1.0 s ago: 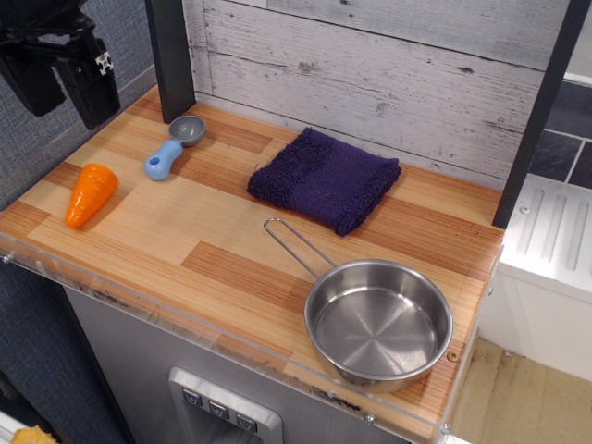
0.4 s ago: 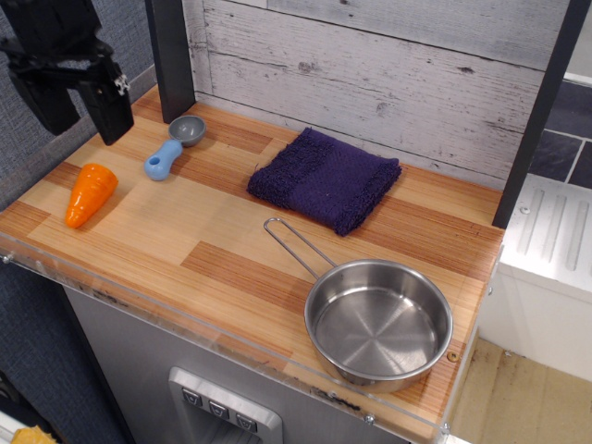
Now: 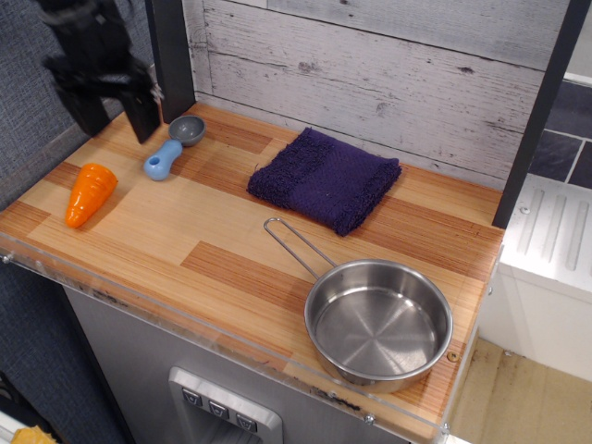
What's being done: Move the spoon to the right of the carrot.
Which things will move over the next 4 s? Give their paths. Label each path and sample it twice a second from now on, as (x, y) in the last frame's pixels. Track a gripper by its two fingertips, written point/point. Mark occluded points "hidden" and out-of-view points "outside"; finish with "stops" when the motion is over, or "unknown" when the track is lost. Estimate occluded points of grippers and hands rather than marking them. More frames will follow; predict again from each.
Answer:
gray spoon with blue handle: (175, 146) (175, 146) (174, 147) (153, 121) (156, 184) (165, 220) (168, 227) stops
black robot gripper: (95, 131)/(146, 139) (124, 156)/(166, 163) (144, 174)/(170, 179) (126, 153)/(153, 158) (123, 217)/(152, 225) (124, 231)/(159, 243) (101, 199)/(154, 220) (41, 122)/(100, 139) (29, 66)/(95, 83)

